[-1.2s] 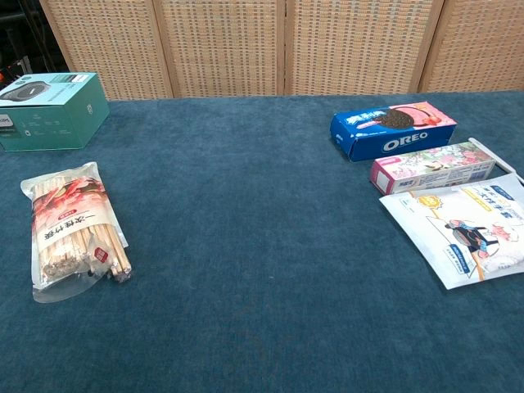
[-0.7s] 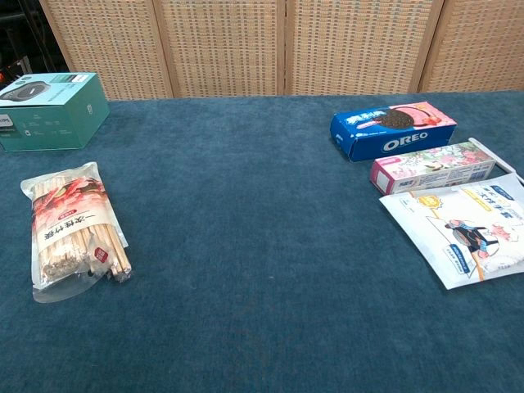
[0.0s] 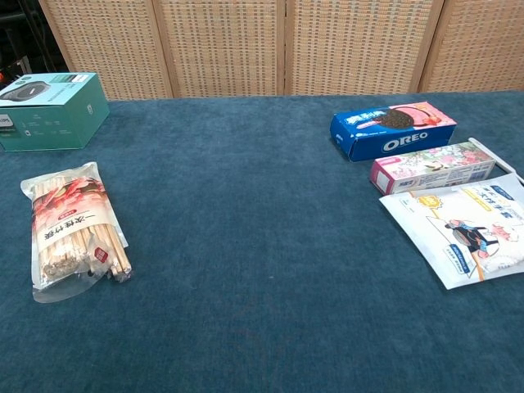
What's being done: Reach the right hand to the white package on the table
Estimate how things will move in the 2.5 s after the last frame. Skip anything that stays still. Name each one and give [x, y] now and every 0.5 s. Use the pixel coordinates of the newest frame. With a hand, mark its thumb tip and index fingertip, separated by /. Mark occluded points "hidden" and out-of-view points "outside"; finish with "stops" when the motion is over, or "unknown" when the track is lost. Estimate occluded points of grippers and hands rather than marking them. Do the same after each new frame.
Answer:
right robot hand: outside outside [522, 156]/[499, 131] [514, 159]/[459, 140] [488, 163]/[435, 151] [465, 169]/[420, 162]

